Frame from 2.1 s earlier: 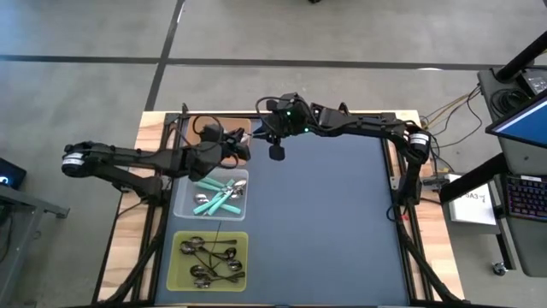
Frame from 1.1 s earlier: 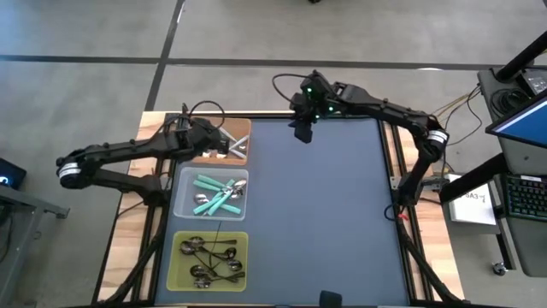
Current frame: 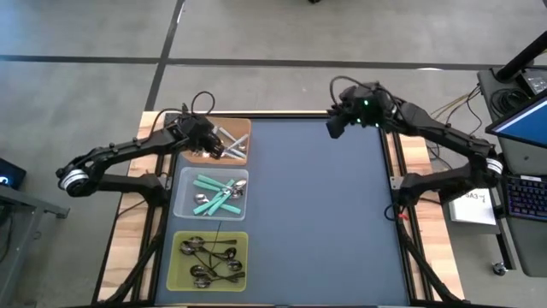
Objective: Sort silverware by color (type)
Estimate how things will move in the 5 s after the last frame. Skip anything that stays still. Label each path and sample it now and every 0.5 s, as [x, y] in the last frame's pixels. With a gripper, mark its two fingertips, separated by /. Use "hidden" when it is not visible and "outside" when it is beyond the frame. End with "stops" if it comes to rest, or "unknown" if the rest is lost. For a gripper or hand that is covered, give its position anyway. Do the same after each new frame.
robot's left gripper: [213, 139]/[216, 140] [224, 132]/[226, 134] [239, 135]/[238, 137] [232, 129]/[230, 131] [210, 127]/[208, 130] [200, 153]/[197, 156] [201, 144]/[202, 147] [201, 148]/[202, 150] [206, 144]/[207, 145] [199, 137]/[200, 137] [197, 135]/[200, 136]
robot's right gripper: [326, 111]/[329, 107] [325, 131]/[328, 129] [334, 139]/[337, 138] [335, 148]/[337, 147] [338, 152]/[340, 151] [342, 152]/[343, 151] [347, 146]/[349, 145] stops

